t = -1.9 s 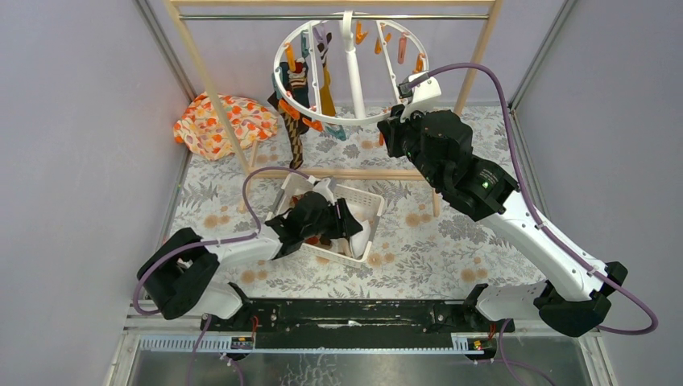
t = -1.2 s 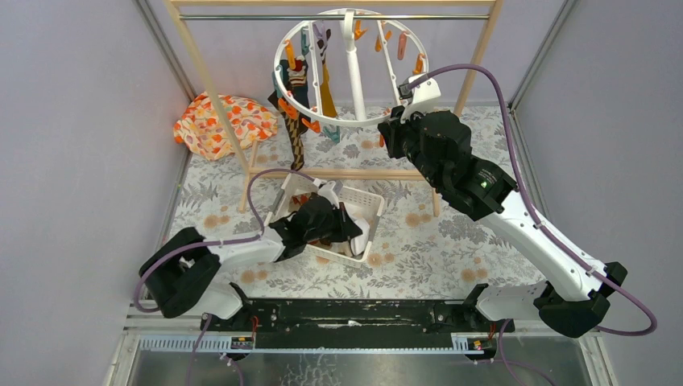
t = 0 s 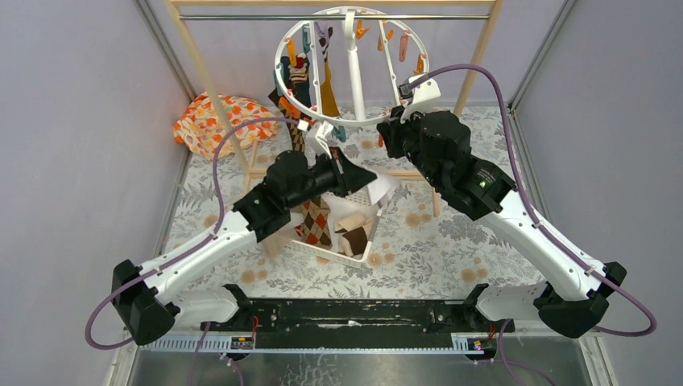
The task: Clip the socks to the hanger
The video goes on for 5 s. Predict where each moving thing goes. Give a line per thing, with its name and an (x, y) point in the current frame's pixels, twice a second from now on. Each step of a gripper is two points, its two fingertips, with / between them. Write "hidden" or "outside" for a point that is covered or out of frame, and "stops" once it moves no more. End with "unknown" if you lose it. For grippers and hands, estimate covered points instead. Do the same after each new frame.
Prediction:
white sock with black stripes: (379, 189) (397, 205) (400, 223) (370, 230) (357, 230) (352, 231) (353, 231) (357, 231) (361, 230) stops
round white clip hanger: (352, 67) (373, 62) (376, 65) (367, 66) stops
left gripper: (378, 175)/(376, 178) (401, 192)/(400, 196) (400, 216)/(399, 219) (366, 215)/(365, 218) (345, 215)/(335, 223) (342, 214)/(319, 228) (354, 219)/(332, 232) (365, 232)/(344, 239) (376, 245)/(356, 247) (373, 244)/(356, 248) (369, 242)/(355, 248)

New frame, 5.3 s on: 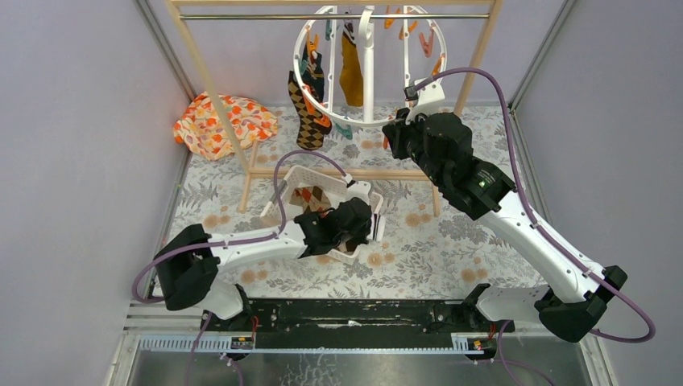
white sock with black stripes: (365, 229) (363, 225) (341, 211) (361, 211) (370, 210) (370, 205) (367, 198) stops
round white clip hanger: (370, 66) (371, 66) (370, 66) (370, 68) (363, 71) (361, 74) (361, 78) (363, 82) (360, 83) stops
left gripper: (366, 241)/(354, 248) (363, 236)/(356, 243) (343, 206)/(341, 209) (358, 207)/(356, 210) (365, 205)/(364, 208) (364, 200)/(363, 203) (360, 192)/(359, 195) (357, 190)/(356, 193) (355, 189)/(354, 192) stops
right gripper: (382, 128)/(388, 132) (382, 128)/(388, 132) (380, 129)/(386, 134) (373, 132)/(379, 138) (370, 136)/(375, 141) (370, 139)/(375, 143) (371, 141)/(375, 146) (369, 144)/(374, 149) stops

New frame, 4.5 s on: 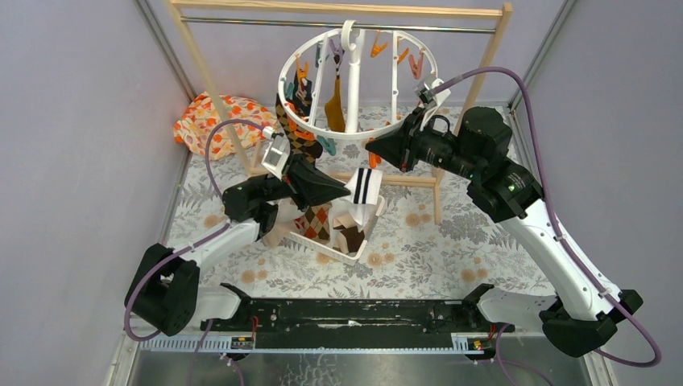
white sock with black stripes: (362, 196) (363, 196) (363, 196) (364, 195) (363, 194) (361, 194) (359, 193) (360, 189) (361, 186) stops
round white clip hanger: (357, 83) (356, 84) (355, 84) (354, 85) (354, 86) (349, 87) (340, 89) (338, 90) (337, 91) (335, 92) (330, 93)
left gripper: (351, 191)/(350, 194) (352, 191)/(351, 194) (353, 191)/(352, 194) (353, 190)/(352, 193) (353, 188)/(352, 191) (351, 188)/(350, 192) (348, 188)/(347, 191) (349, 181)/(348, 184) (349, 177)/(348, 180) stops

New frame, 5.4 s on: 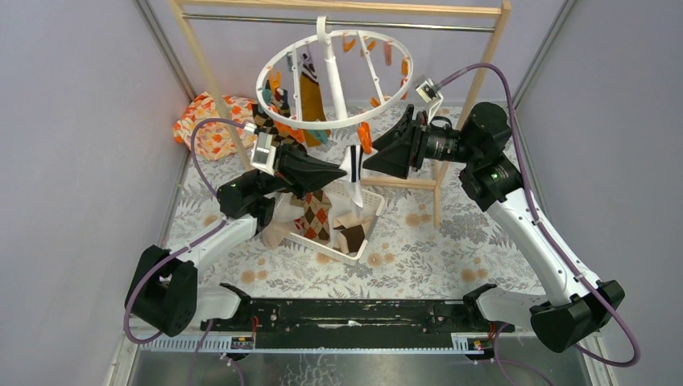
white sock with black stripes: (353, 175) (352, 177) (357, 176) (361, 175) (365, 173) (368, 173) (375, 163) (374, 162) (383, 155) (388, 149) (393, 142)
left gripper: (347, 172)/(346, 175) (345, 153)/(346, 190) (343, 157)/(352, 189) (342, 162)/(358, 188) (338, 167)/(362, 188) (315, 174)/(345, 193) (311, 172)/(343, 191) (324, 157)/(356, 181) (339, 139)/(370, 167) (343, 135)/(372, 163) (348, 131)/(375, 160)
right gripper: (372, 144)/(363, 164) (369, 146)/(362, 164) (379, 146)/(381, 167) (388, 146)/(401, 171) (397, 145)/(412, 171) (389, 150)/(386, 166) (358, 157)/(344, 174) (363, 140)/(345, 156) (374, 136)/(356, 153) (379, 136)/(360, 153) (384, 136)/(365, 153)

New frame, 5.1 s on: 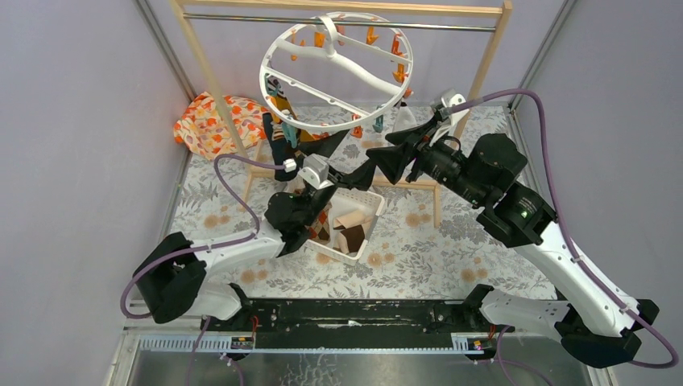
white sock with black stripes: (394, 141) (392, 143) (389, 147) (386, 151) (384, 153) (379, 156) (376, 160) (381, 156) (382, 156) (384, 155) (382, 148)
left gripper: (349, 130)/(376, 159) (347, 132)/(382, 142) (340, 135)/(371, 142) (333, 137)/(360, 145) (326, 134)/(354, 144) (322, 136)/(346, 141) (319, 142)/(340, 141) (318, 142)/(336, 139) (318, 144)/(336, 141) (323, 145)/(346, 146) (323, 148)/(341, 150)
right gripper: (385, 136)/(366, 152) (388, 136)/(369, 152) (387, 138)/(368, 153) (386, 140)/(367, 154) (386, 140)/(367, 154) (386, 140)/(367, 154) (381, 140)/(363, 154) (357, 146)/(340, 162) (336, 152)/(320, 170) (322, 150)/(310, 166) (325, 150)/(314, 163)

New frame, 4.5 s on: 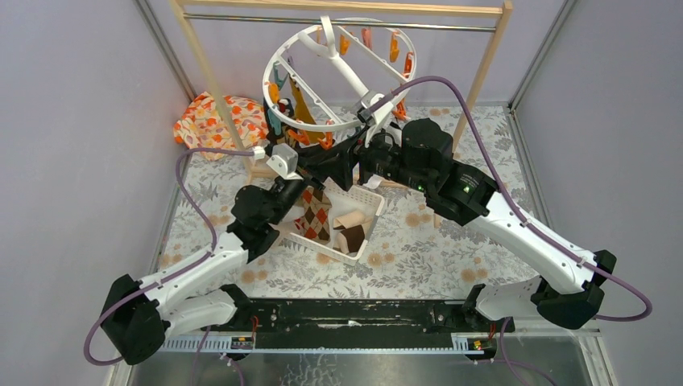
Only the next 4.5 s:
white sock with black stripes: (384, 155) (382, 148) (371, 144) (382, 136) (383, 138) (383, 142) (379, 147) (380, 148) (382, 144) (384, 144)
round white clip hanger: (339, 76) (331, 78) (317, 78) (329, 75) (333, 75) (338, 76) stops
left gripper: (323, 145)/(346, 146) (323, 148)/(341, 150) (323, 147)/(340, 149) (325, 142)/(340, 146) (326, 141)/(341, 146) (326, 144)/(341, 151) (327, 148)/(342, 158) (331, 157)/(350, 172) (335, 183)/(358, 203) (321, 222)/(340, 227)
right gripper: (322, 150)/(309, 166) (325, 150)/(314, 163) (324, 146)/(316, 160) (325, 142)/(318, 156) (325, 141)/(319, 154) (323, 141)/(321, 149) (320, 140)/(324, 146) stops

